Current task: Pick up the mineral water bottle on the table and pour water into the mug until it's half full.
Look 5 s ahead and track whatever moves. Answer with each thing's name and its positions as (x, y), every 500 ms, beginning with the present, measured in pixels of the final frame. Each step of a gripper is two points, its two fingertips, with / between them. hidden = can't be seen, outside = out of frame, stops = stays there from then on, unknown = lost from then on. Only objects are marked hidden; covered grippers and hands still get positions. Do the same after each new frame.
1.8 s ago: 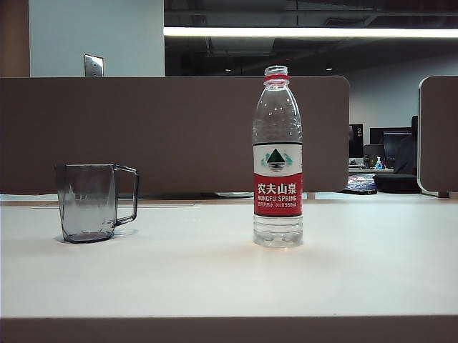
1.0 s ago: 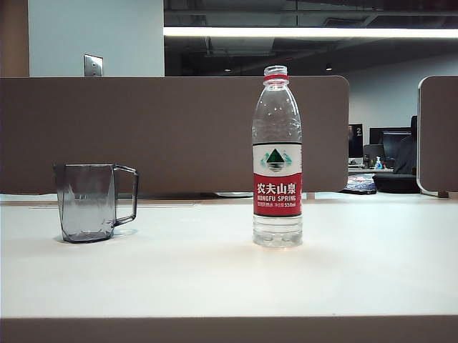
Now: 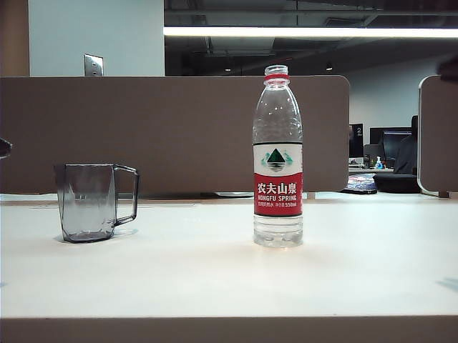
clear water bottle with red label: (278, 157) (278, 157) (278, 157) (278, 157) (279, 158) (281, 158) (274, 150) (239, 131) (192, 133) (166, 147) (170, 155)
robot's left gripper: (1, 148)/(1, 148) (2, 148)/(2, 148) (1, 148)/(1, 148) (1, 148)/(1, 148) (1, 148)/(1, 148) (1, 148)/(1, 148) outside outside outside stops
robot's right gripper: (449, 61)/(452, 65) (309, 130)/(363, 137) (257, 161)/(307, 164) (244, 170)/(292, 172) (251, 169)/(295, 171) (257, 169)/(290, 171) (258, 169)/(286, 166) (215, 148)/(240, 141) (185, 152)/(205, 142) (153, 176)/(171, 157) (174, 179)/(186, 156)

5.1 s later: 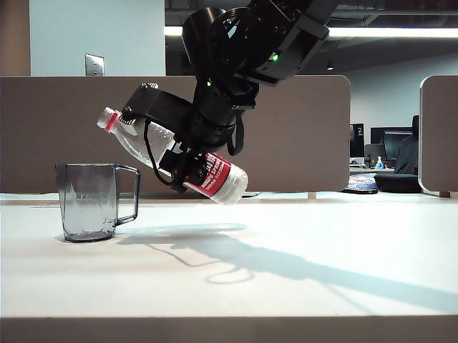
clear water bottle with red label: (172, 154) (172, 153) (172, 149) (172, 148) (172, 147) (174, 148) (174, 147) stops
robot's right gripper: (176, 178)/(187, 155) (181, 175)/(188, 150) (183, 170)/(187, 144) (183, 170)/(185, 143) (183, 167)/(184, 139) (188, 167)/(187, 140) (184, 164)/(183, 137) (186, 161)/(183, 135) (187, 161)/(183, 135) stops

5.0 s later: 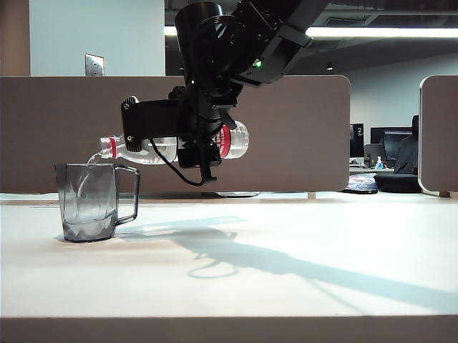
clear water bottle with red label: (175, 144) (177, 143) (179, 142) (179, 142) (180, 141) (176, 139) (170, 137) (169, 129) (171, 122) (190, 147) (202, 158)
robot's right gripper: (189, 160)/(184, 133) (193, 158)/(188, 132) (193, 158)/(188, 132) (194, 157)/(189, 131) (194, 157)/(189, 131) (188, 157)/(183, 130) (181, 156)/(183, 129) (181, 155)/(193, 131) (163, 143)/(189, 132) (174, 168)/(202, 169) (182, 170)/(213, 173)

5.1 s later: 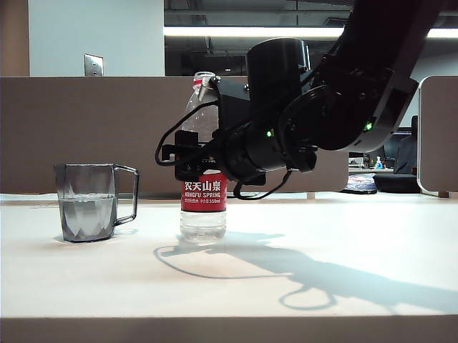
robot's right gripper: (179, 170)/(216, 173) (173, 168)/(222, 172) (218, 162)/(271, 169) (314, 74)/(322, 79) (352, 36)/(355, 39) (357, 41)/(361, 43) outside outside outside stops

